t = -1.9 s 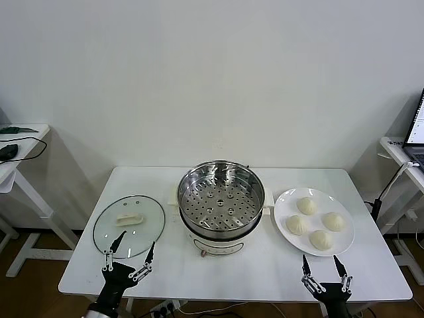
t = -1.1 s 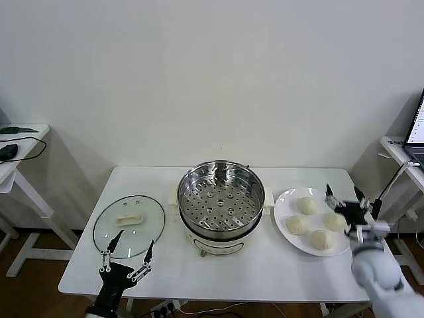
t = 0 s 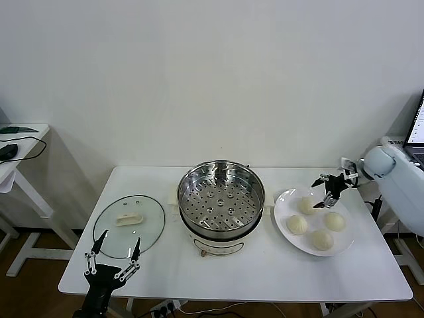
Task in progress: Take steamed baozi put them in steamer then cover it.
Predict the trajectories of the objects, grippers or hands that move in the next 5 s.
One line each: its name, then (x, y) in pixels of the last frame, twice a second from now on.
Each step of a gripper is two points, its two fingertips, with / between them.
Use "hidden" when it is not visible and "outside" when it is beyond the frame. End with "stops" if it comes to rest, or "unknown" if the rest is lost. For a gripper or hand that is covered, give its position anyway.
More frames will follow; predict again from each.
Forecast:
white baozi: (307, 205) (307, 205) (306, 205) (306, 200) (296, 178) (256, 157) (226, 170) (221, 177) (218, 184) stops
robot's left gripper: (105, 232)/(139, 239) (103, 233)/(138, 240) (102, 235)/(136, 241) (100, 235)/(135, 241) (101, 233)/(135, 240) (102, 231)/(136, 238) (100, 231)/(135, 237) (98, 231)/(133, 237) (95, 229)/(131, 235) (96, 228)/(132, 234) (98, 227)/(134, 233)
robot's right gripper: (317, 191)/(320, 211) (313, 195)/(318, 215) (308, 197)/(313, 216) (307, 195)/(311, 212) (289, 164)/(300, 179) (240, 155)/(259, 163) (215, 175)/(235, 177) (213, 183)/(232, 184) (211, 183)/(235, 186) (242, 160)/(263, 174) (293, 184)/(305, 204)

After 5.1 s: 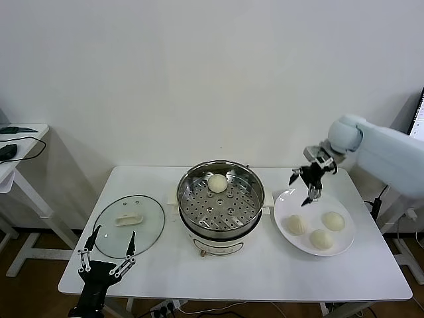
white baozi: (297, 225) (297, 225) (297, 225) (295, 224) (294, 201) (263, 176) (224, 182) (206, 196) (202, 205) stops
robot's left gripper: (98, 227)/(134, 234) (99, 229)/(134, 235) (98, 229)/(134, 235) (97, 228)/(133, 234) (98, 225)/(134, 232) (100, 223)/(137, 229) (105, 221)/(141, 228) (103, 220)/(139, 227) (101, 219)/(137, 226) (103, 219)/(139, 226) (105, 221)/(142, 228)
robot's right gripper: (296, 191)/(307, 211) (301, 210)/(309, 231) (296, 214)/(303, 235) (296, 216)/(301, 234) (294, 196)/(300, 211) (257, 164)/(267, 181) (218, 178)/(228, 194) (204, 195)/(213, 210) (199, 193)/(210, 214) (237, 172)/(249, 195) (313, 192)/(324, 216)

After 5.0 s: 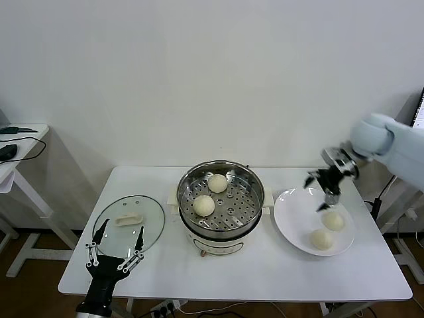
white baozi: (321, 239) (321, 239) (321, 239) (311, 228) (286, 201) (260, 174) (236, 195) (230, 212) (231, 218) stops
robot's right gripper: (313, 192)/(324, 216) (329, 222)/(341, 246) (322, 229)/(332, 252) (320, 231)/(329, 250) (304, 199)/(316, 216) (253, 170)/(273, 181) (225, 196)/(247, 197) (222, 214)/(244, 211) (224, 222)/(245, 217) (225, 222)/(250, 217) (225, 201)/(251, 200)

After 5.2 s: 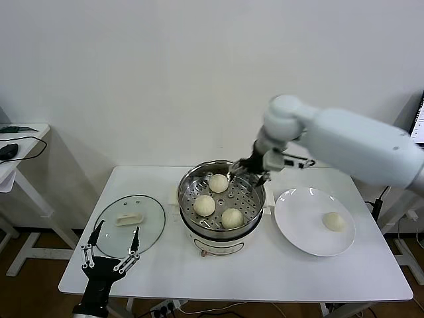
white baozi: (333, 221) (333, 221) (333, 221) (333, 221) (333, 220) (333, 218) (312, 188) (270, 176) (248, 182) (243, 191) (242, 194)
robot's right gripper: (236, 180)/(262, 187) (308, 166)/(320, 189) (342, 197)/(349, 220) (341, 210)/(347, 232) (336, 213)/(341, 232) (335, 211)/(339, 228) (316, 183)/(323, 200) (271, 167)/(280, 183) (249, 174)/(257, 189) (244, 185)/(252, 198) (242, 189)/(251, 202)

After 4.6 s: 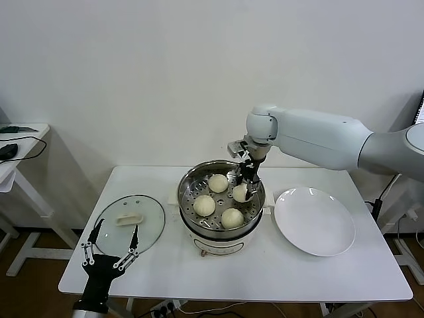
robot's left gripper: (100, 221)/(136, 227) (99, 221)/(135, 227) (98, 220)/(134, 226) (95, 211)/(130, 219) (104, 204)/(131, 217) (118, 213)/(133, 228) (124, 213)/(131, 227) (124, 206)/(129, 220) (125, 202)/(130, 216) (124, 202)/(129, 213) (127, 207)/(128, 211)
robot's right gripper: (243, 186)/(252, 200) (242, 188)/(252, 203) (241, 182)/(254, 201) (228, 143)/(231, 168) (286, 106)/(264, 123) (333, 149)/(306, 152) (349, 185)/(321, 183) (350, 198)/(322, 195) (348, 202)/(321, 199) (348, 200)/(321, 197) (349, 197)/(321, 195)

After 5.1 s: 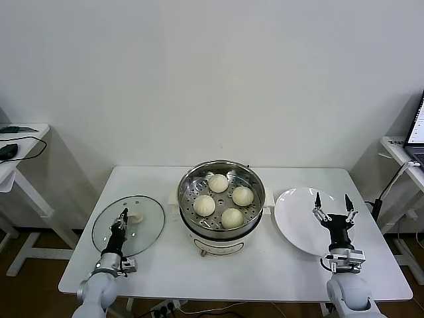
glass lid with white handle: (129, 226) (117, 210) (132, 179) (187, 178) (219, 188) (223, 192) (221, 194) stops
robot's left gripper: (127, 208)/(128, 210) (105, 196)/(106, 198) (102, 158)/(104, 160) (173, 149)/(175, 152) (219, 163)/(219, 165) (225, 167)/(225, 170) (223, 169)/(222, 172) (221, 172)/(221, 174) (221, 173)/(221, 175) (219, 170)/(219, 177) (212, 169)/(214, 188)
robot's right gripper: (349, 197)/(321, 195) (349, 198)/(321, 196) (354, 200)/(326, 197) (358, 208)/(330, 204) (357, 211)/(329, 206) (354, 211)/(327, 207) (354, 210)/(327, 206) (354, 209)/(326, 205) (353, 208)/(326, 203) stops

